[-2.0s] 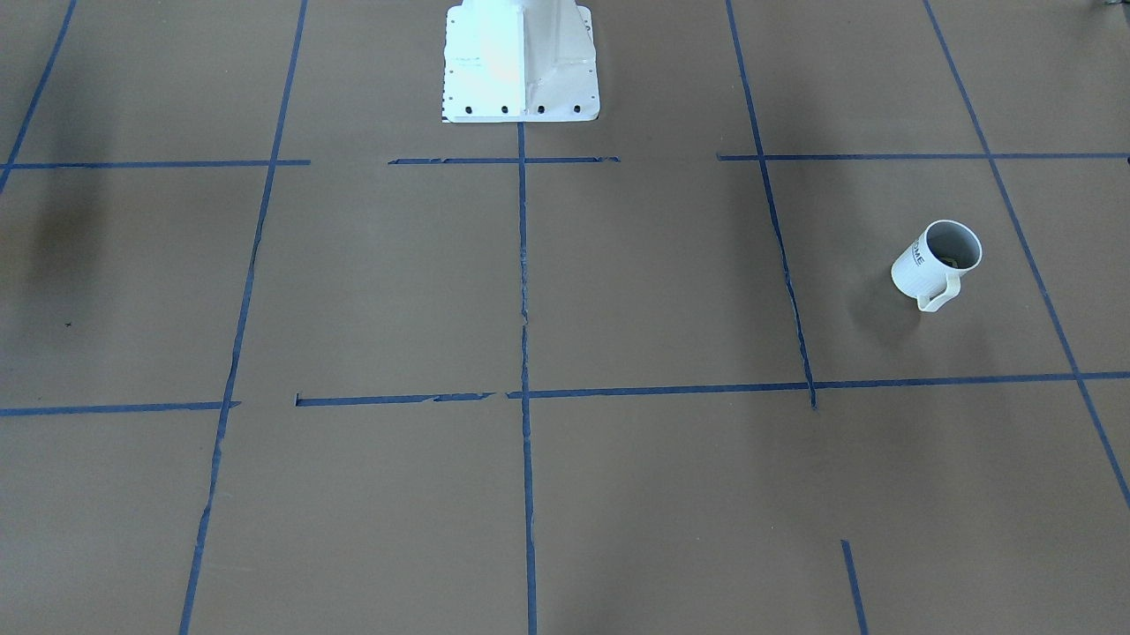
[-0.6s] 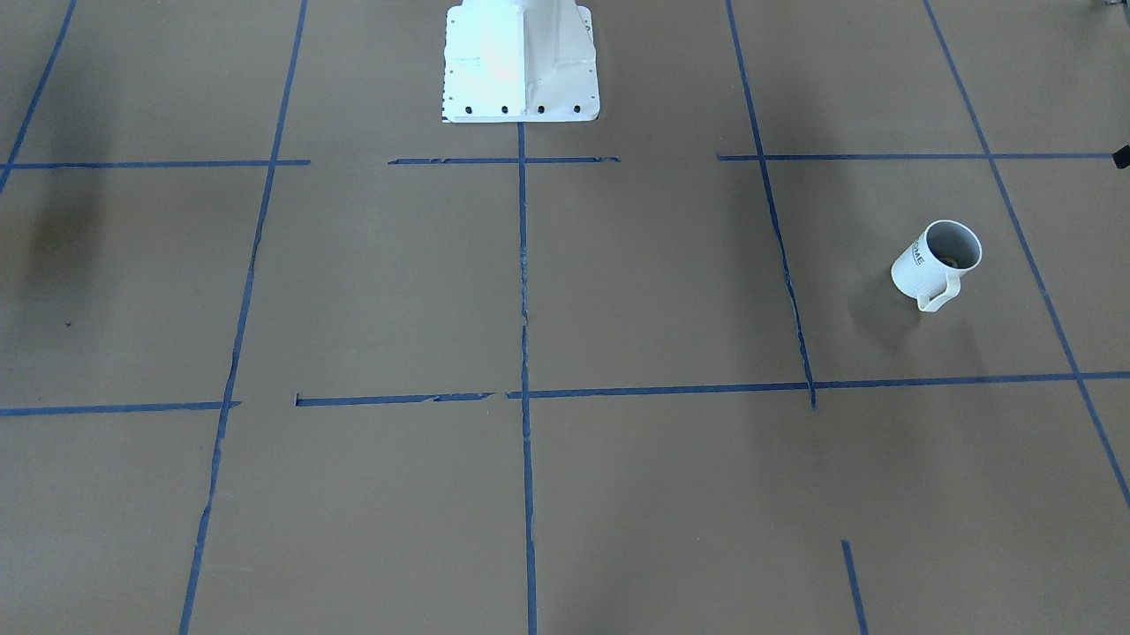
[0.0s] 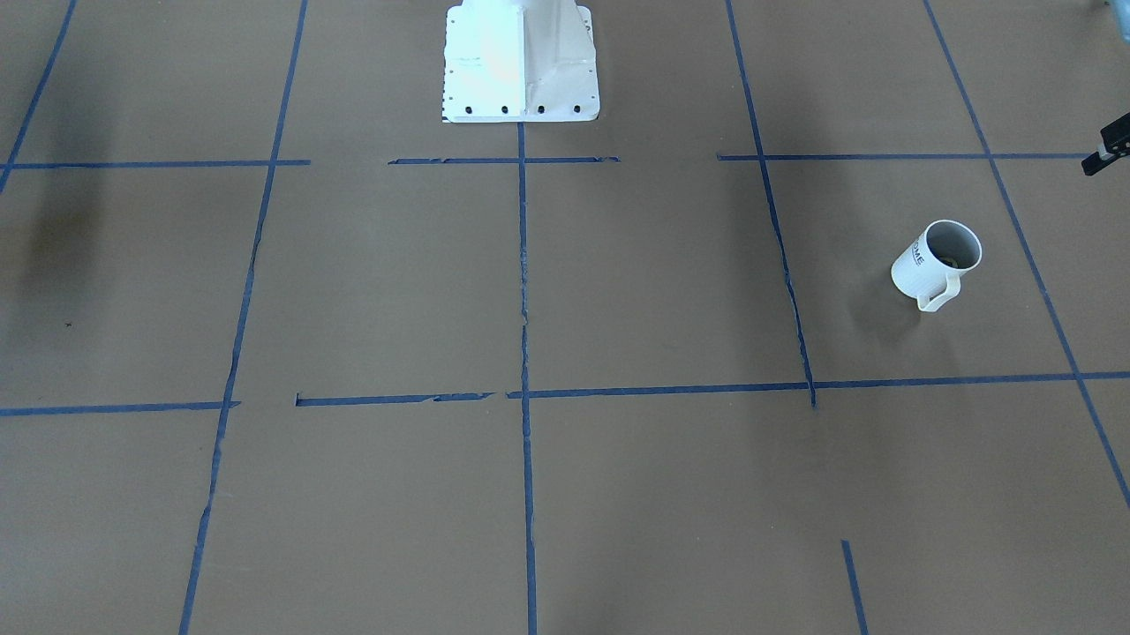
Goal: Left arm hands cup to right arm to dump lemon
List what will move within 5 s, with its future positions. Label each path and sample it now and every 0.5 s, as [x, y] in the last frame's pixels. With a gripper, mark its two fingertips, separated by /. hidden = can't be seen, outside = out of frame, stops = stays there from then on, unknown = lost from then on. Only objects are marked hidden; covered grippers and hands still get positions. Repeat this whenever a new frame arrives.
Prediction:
white mug: [936, 265] [936, 265] [936, 265] [901, 278] [853, 295] [762, 297] [620, 280] [545, 255] [493, 228] [464, 210] [460, 203]
yellow-green lemon: hidden hidden hidden hidden hidden hidden [588, 277] [548, 257] [494, 229] [464, 212] [460, 204]
robot's left gripper: outside/[1090, 170] [1069, 227]/[1009, 218] [1003, 254]/[949, 246] [950, 259]/[935, 257] [906, 283]/[903, 283] [771, 298]/[768, 299] [617, 260]/[614, 261] [548, 251]/[545, 252] [509, 214]/[506, 215] [488, 189]/[485, 190] [487, 186]/[484, 187]
robot's right gripper: outside outside outside [44, 210]/outside [234, 248]/[161, 285] [384, 238]/[313, 272] [469, 208]/[398, 236] [490, 186]/[418, 207] stops

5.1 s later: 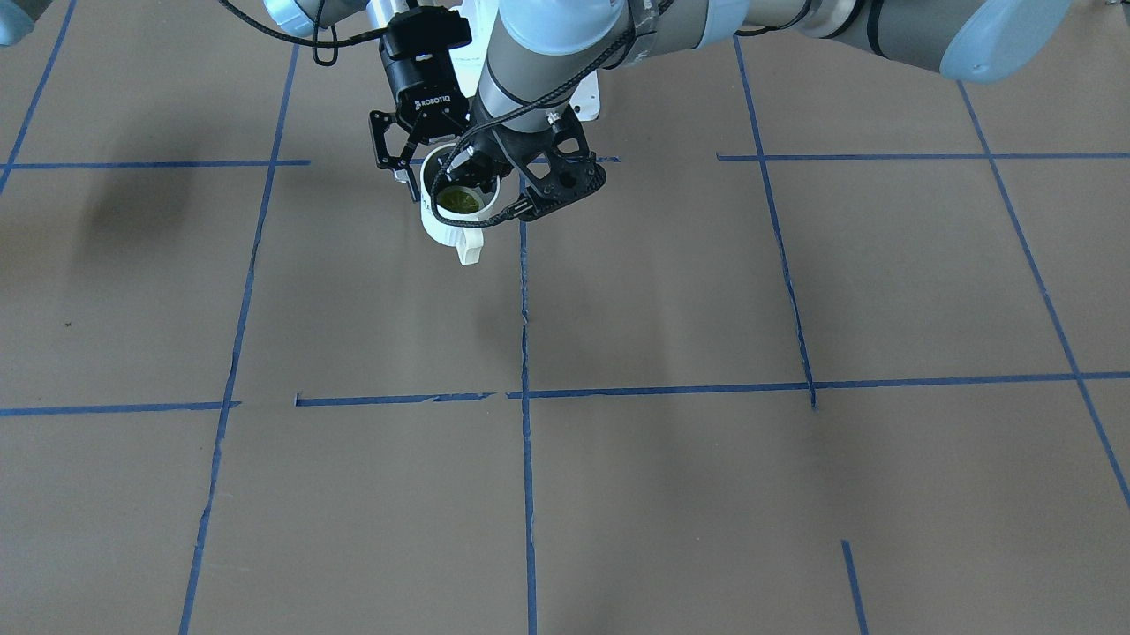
white mug: [459, 201] [456, 195] [453, 190] [448, 188] [392, 185] [300, 181] [207, 177] [130, 182] [62, 189] hidden hidden
robot's left gripper: [487, 186]/[484, 187] [485, 178]/[482, 179] [481, 172]/[478, 173] [477, 160]/[470, 163] [505, 132]/[446, 147] [547, 142]/[474, 160] [558, 148]/[487, 167] [560, 148]/[490, 167] stops
robot's right gripper: [491, 185]/[421, 202] [487, 188]/[415, 204] [486, 192]/[414, 207] [479, 203]/[416, 216] [473, 204]/[412, 216] [405, 200]/[339, 211] [278, 204]/[211, 212] [153, 204]/[103, 222] [70, 198]/[42, 222] outside outside

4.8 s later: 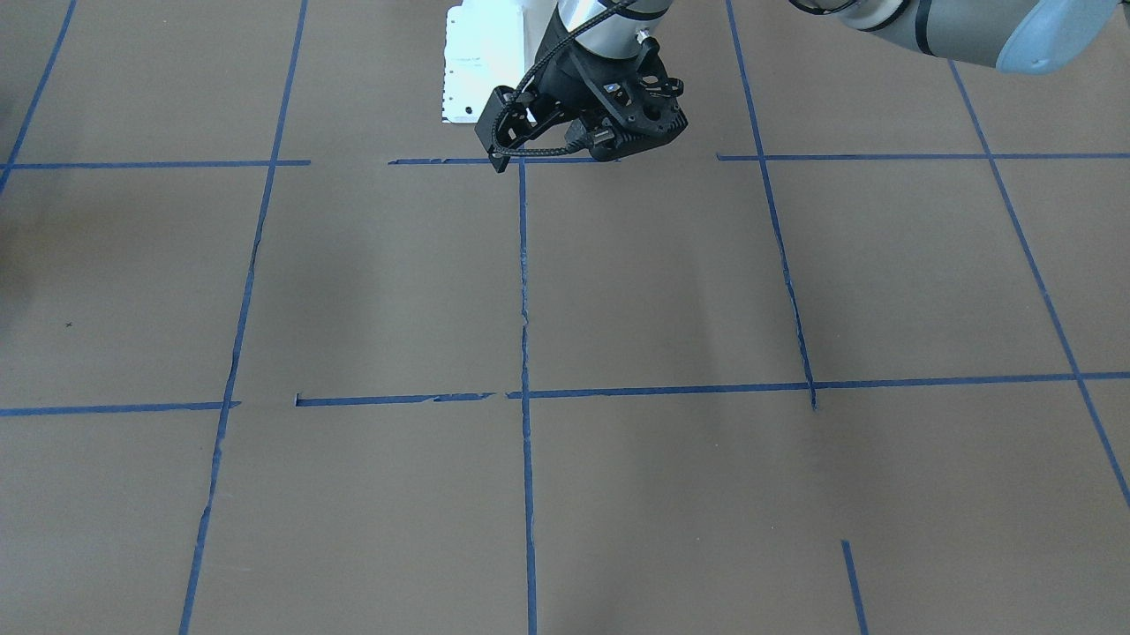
robot's left gripper: [568, 148]/[499, 166] [568, 147]/[498, 164] [575, 145]/[506, 161] [585, 155]/[516, 172] [586, 157]/[518, 175] [586, 157]/[518, 174] [586, 157]/[518, 174] [587, 157]/[518, 174] [584, 159]/[514, 176] [561, 156]/[489, 167] [533, 167]/[457, 173]
robot's right gripper: outside outside outside outside outside outside outside outside [105, 381]/[100, 392] [313, 333]/[248, 347] [431, 264]/[364, 267]

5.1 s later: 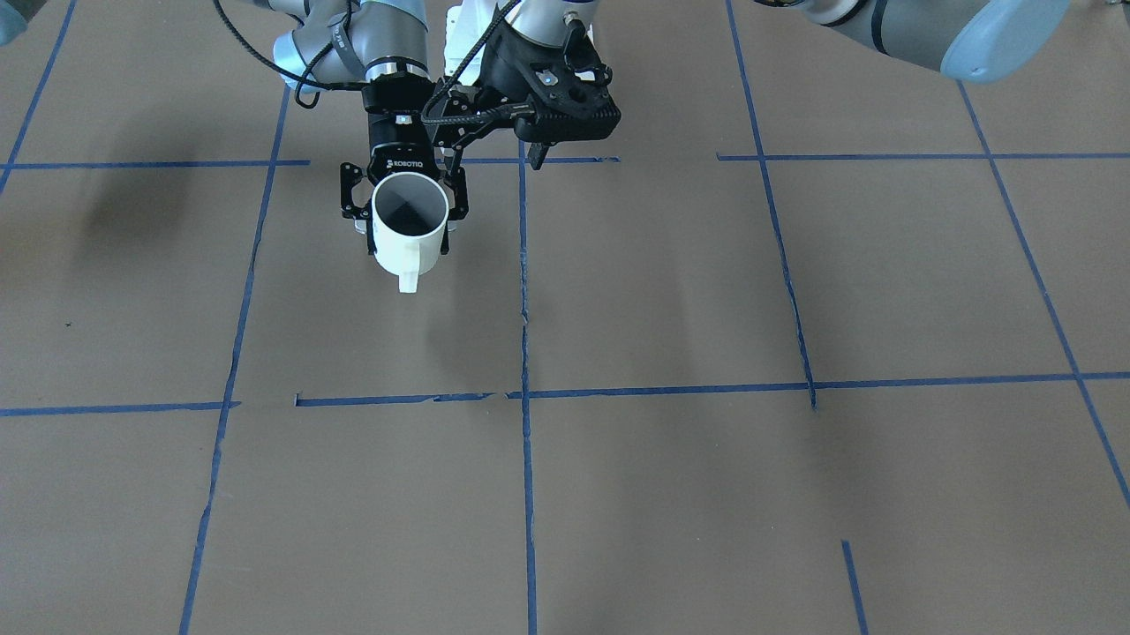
white mug: [408, 226] [424, 205] [437, 188] [441, 181] [445, 175] [448, 178] [470, 174] [576, 187] [708, 207] [823, 226] [863, 244]
robot's left gripper: [529, 166]/[453, 171] [513, 154]/[439, 155] [503, 157]/[438, 156] [496, 161]/[443, 161] [483, 169]/[474, 169] [486, 175]/[481, 175] [498, 167]/[493, 167] [623, 178]/[619, 178] [800, 202]/[797, 202] [919, 264]/[916, 264] [966, 271]/[962, 270]
robot's right gripper: [440, 255]/[374, 255] [453, 234]/[388, 231] [470, 213]/[404, 212] [477, 198]/[412, 199] [473, 199]/[408, 199] [478, 193]/[408, 193] [474, 202]/[406, 202] [457, 233]/[386, 237] [371, 263]/[290, 273] [244, 279]/[152, 293] [189, 271]/[92, 287]

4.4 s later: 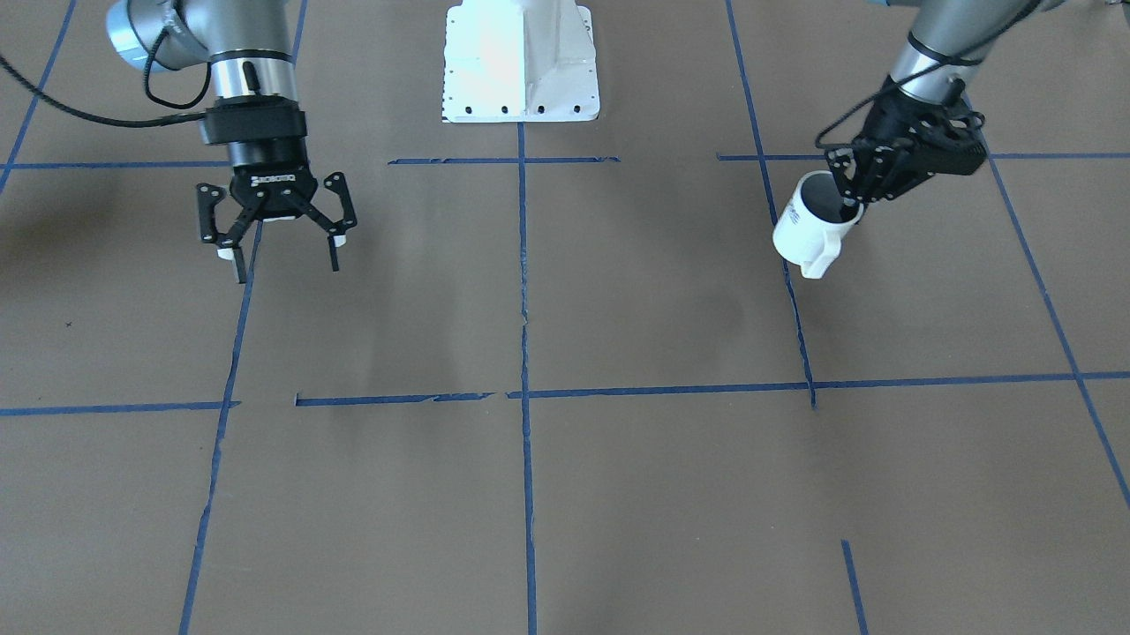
white mug: [816, 222] [856, 241] [895, 259] [929, 275] stops
robot's left gripper: [901, 255]/[898, 254] [962, 270]/[959, 270] [990, 270]/[969, 269] [1109, 248]/[1051, 242] outside outside/[1127, 153] outside outside outside stops
robot's right gripper: [271, 279]/[181, 292] [192, 273]/[94, 289] [162, 263]/[64, 280] [21, 237]/outside outside outside outside outside stops

